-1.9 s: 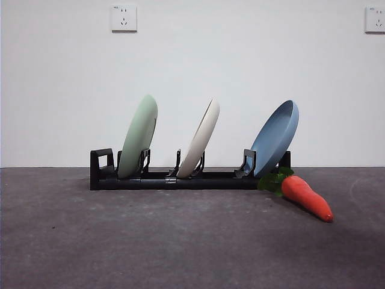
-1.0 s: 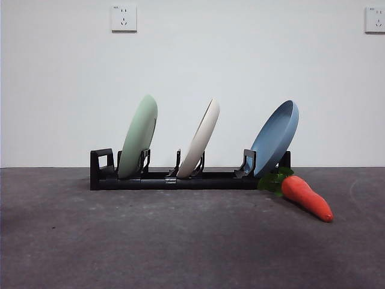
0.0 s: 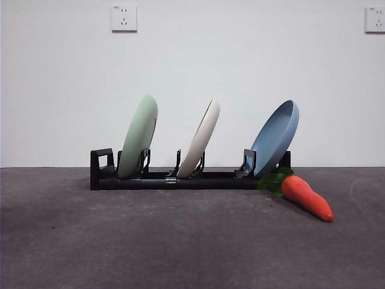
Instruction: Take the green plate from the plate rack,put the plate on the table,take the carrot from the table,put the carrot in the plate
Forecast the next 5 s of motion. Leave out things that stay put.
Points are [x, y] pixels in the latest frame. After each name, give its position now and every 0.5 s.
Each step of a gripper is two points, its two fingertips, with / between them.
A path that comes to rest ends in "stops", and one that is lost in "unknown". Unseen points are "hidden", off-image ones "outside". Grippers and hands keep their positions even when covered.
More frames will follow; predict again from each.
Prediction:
green plate: [138, 137] [138, 137] [138, 137] [138, 137] [138, 136] [132, 103] [138, 70] [175, 136] [196, 198] [198, 209] [198, 209]
left gripper: outside outside [119, 90]/[152, 75] [129, 109]/[162, 97] [142, 118]/[159, 115] [140, 77]/[145, 78] [156, 45]/[162, 49] [198, 127]/[202, 134] [221, 208]/[226, 222] [217, 138]/[246, 159] outside
right gripper: outside outside outside outside outside outside outside outside outside [353, 22]/[384, 43] [298, 107]/[346, 126]

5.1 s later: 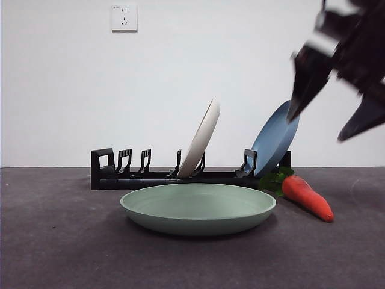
orange carrot with green leaves: [297, 193] [297, 192] [279, 153] [196, 164] [195, 196] stops
right gripper: [289, 122]/[339, 141] [272, 193]/[319, 195] [268, 156]/[286, 151] [185, 167]/[211, 162] [177, 200]/[217, 196] [229, 51]/[288, 76] outside outside outside outside outside

